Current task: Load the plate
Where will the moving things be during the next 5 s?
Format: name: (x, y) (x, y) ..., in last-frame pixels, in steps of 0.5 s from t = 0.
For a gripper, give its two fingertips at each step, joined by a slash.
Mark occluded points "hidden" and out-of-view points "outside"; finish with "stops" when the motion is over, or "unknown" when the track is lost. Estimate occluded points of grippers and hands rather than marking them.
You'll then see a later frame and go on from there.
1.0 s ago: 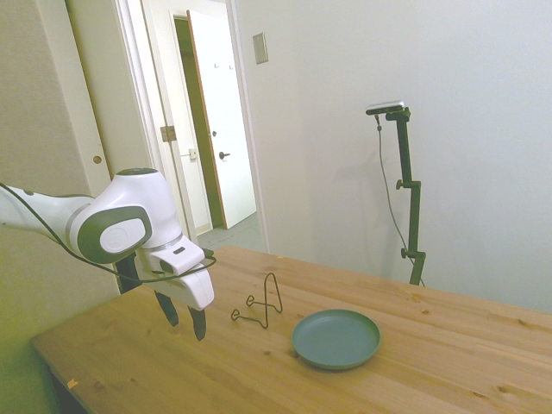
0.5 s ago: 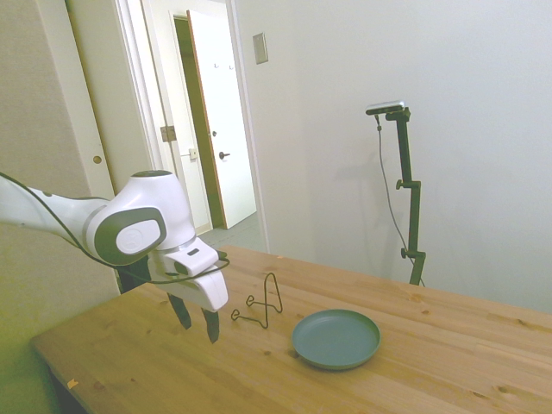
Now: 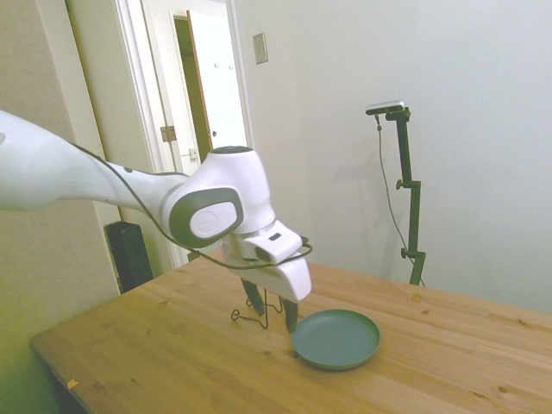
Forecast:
teal plate: (336, 339) (336, 339) (336, 339) (336, 339) (336, 339) (336, 339) (333, 338) (330, 340) (328, 329) (319, 281) (295, 233)
gripper: (289, 328)/(262, 313) (355, 322)/(323, 306) (381, 342)/(346, 320) (395, 347)/(359, 325) (381, 357)/(348, 334) (374, 358)/(345, 338) (368, 358)/(352, 347) (367, 355)/(365, 353) (368, 339)/(368, 339) (358, 279)/(358, 279) (316, 191)/(316, 191)

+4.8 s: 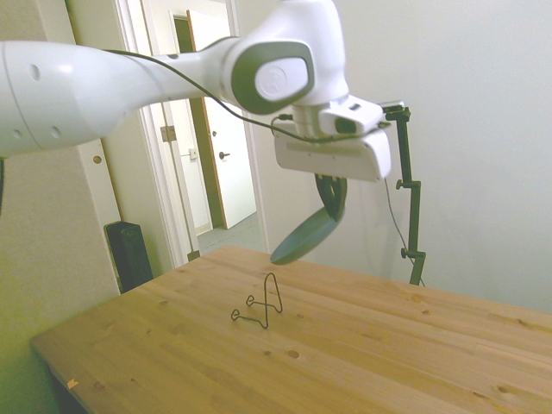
teal plate: (307, 235) (276, 231) (256, 239) (249, 257) (249, 266) (250, 270) (249, 269) (247, 267) (248, 269) (253, 270) (257, 277)
gripper: (338, 218)/(338, 218) (290, 197)/(290, 197) (261, 217)/(261, 217) (256, 233)/(256, 233) (252, 241)/(252, 241) (250, 243)/(250, 243) (248, 242)/(248, 242) (245, 238)/(245, 238) (246, 238)/(246, 238) (253, 237)/(253, 237) (256, 245)/(256, 245)

